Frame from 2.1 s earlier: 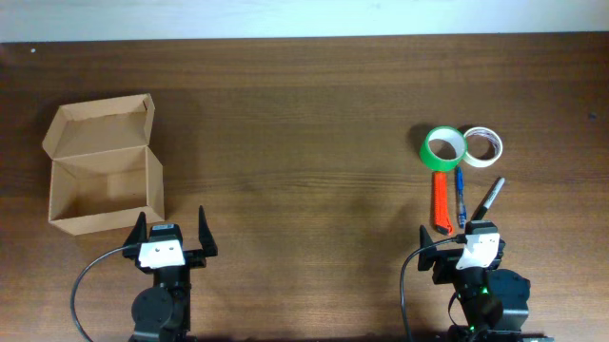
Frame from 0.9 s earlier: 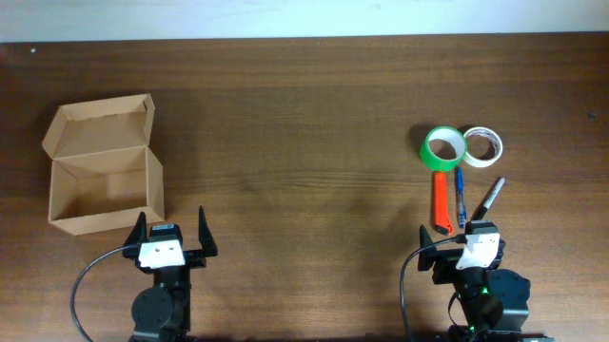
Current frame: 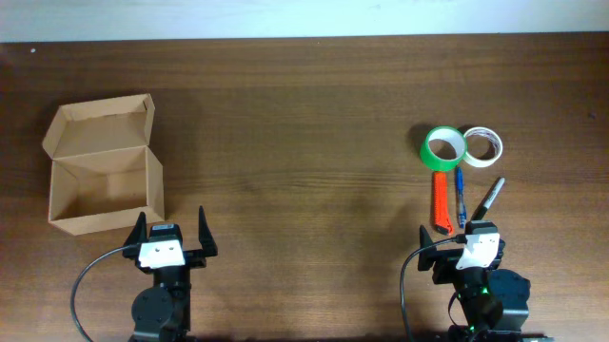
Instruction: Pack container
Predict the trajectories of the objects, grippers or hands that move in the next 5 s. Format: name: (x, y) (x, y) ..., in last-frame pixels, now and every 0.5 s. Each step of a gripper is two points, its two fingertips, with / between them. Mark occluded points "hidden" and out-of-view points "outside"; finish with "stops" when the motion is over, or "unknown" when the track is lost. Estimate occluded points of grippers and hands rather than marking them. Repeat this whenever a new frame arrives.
open cardboard box: (104, 163) (104, 163) (104, 163) (104, 163) (104, 163) (104, 163) (104, 163) (123, 151) (172, 120) (221, 89) (281, 111)
robot's left gripper: (145, 215)/(198, 208) (158, 214)/(210, 213) (158, 170)/(215, 175) (171, 120)/(226, 131) (142, 126)/(194, 130) (132, 141)/(180, 143) (122, 180)/(160, 173) (141, 197)/(163, 191) (171, 199)/(171, 199) (259, 142)/(259, 142) (338, 176)/(338, 176)
robot's right gripper: (423, 228)/(471, 223) (423, 228)/(471, 223) (424, 226)/(470, 226) (453, 196)/(508, 199) (535, 95)/(597, 107) (547, 118)/(596, 138) stops

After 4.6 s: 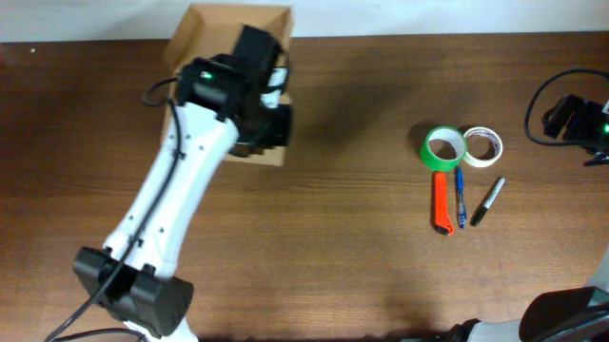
open cardboard box: (230, 83) (294, 119) (341, 133) (340, 116) (346, 114) (359, 117) (369, 120) stops
robot's left gripper: (278, 137)/(278, 137) (351, 188)/(351, 189) (372, 182)/(372, 182) (363, 163)/(363, 163) (363, 164)/(363, 164) (382, 176)/(382, 176) (382, 167)/(392, 172) (378, 139)/(404, 152) (285, 64)/(322, 77) (117, 47)/(161, 43) (13, 80)/(72, 57)
robot's right gripper: (545, 117)/(594, 138) (546, 117)/(594, 138) (545, 117)/(594, 138) (545, 117)/(594, 138) (545, 117)/(594, 138) (545, 117)/(594, 138) (545, 117)/(594, 138) (545, 117)/(594, 138) (545, 117)/(594, 138) (545, 117)/(594, 138) (526, 107)/(569, 127)

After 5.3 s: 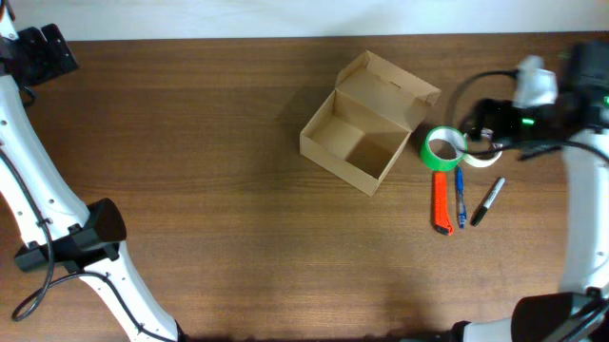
green tape roll: (443, 148) (443, 148) (443, 148) (443, 148) (443, 152) (445, 143) (450, 115) (454, 86) (367, 109) (344, 121) (339, 125)
robot's right gripper: (455, 124)/(502, 131) (432, 135)/(464, 141) (442, 147)/(471, 157) (451, 144)/(476, 160) (449, 161)/(466, 174) (457, 165)/(458, 166) (473, 133)/(474, 134) (475, 95)/(475, 95) (377, 107)/(378, 107) (362, 117)/(362, 117) (358, 117)/(358, 117)

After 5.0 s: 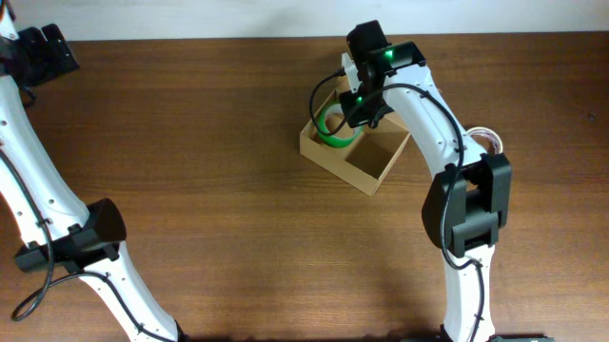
green tape roll: (339, 125) (351, 123) (348, 125) (343, 123) stops
robot's right gripper: (358, 117)/(358, 117) (368, 117)/(368, 117) (366, 118)/(366, 118) (357, 118)/(365, 116) (351, 121)/(360, 119) (413, 57)/(434, 50) (551, 116)/(573, 122) (489, 171)/(507, 182) (478, 175)/(493, 188) (483, 148)/(498, 161) (487, 143)/(500, 158)

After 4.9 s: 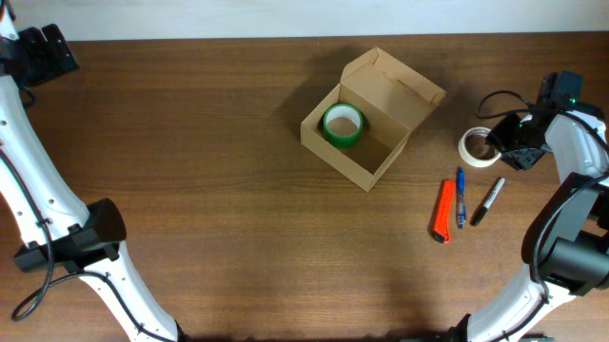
white tape roll: (481, 147) (481, 147) (480, 149) (478, 146) (474, 118) (426, 119) (379, 120) (369, 124) (369, 130) stops
robot's right gripper: (487, 143)/(501, 157) (483, 152)/(496, 166) (484, 158)/(495, 172) (487, 169)/(487, 169) (506, 105)/(507, 106) (434, 70)/(434, 69) (387, 110)/(387, 110) (386, 123)/(386, 123) (384, 124)/(384, 123) (380, 130)/(381, 130) (380, 131)/(381, 131)

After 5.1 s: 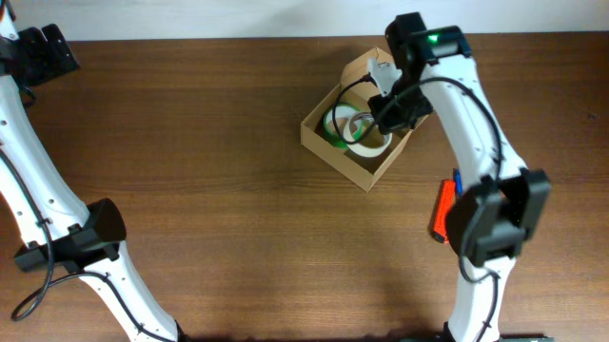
white tape roll: (367, 134) (373, 127) (376, 131) (375, 136) (376, 139) (380, 143) (381, 147) stops
robot's right gripper: (382, 129)/(382, 129) (388, 121)/(389, 121) (392, 127)/(392, 127) (391, 134)/(392, 134) (392, 138)/(393, 138) (392, 141)/(399, 139) (393, 142)/(399, 141) (385, 120)/(386, 120) (366, 123)/(366, 123) (371, 148)/(371, 148) (371, 148)/(371, 148)

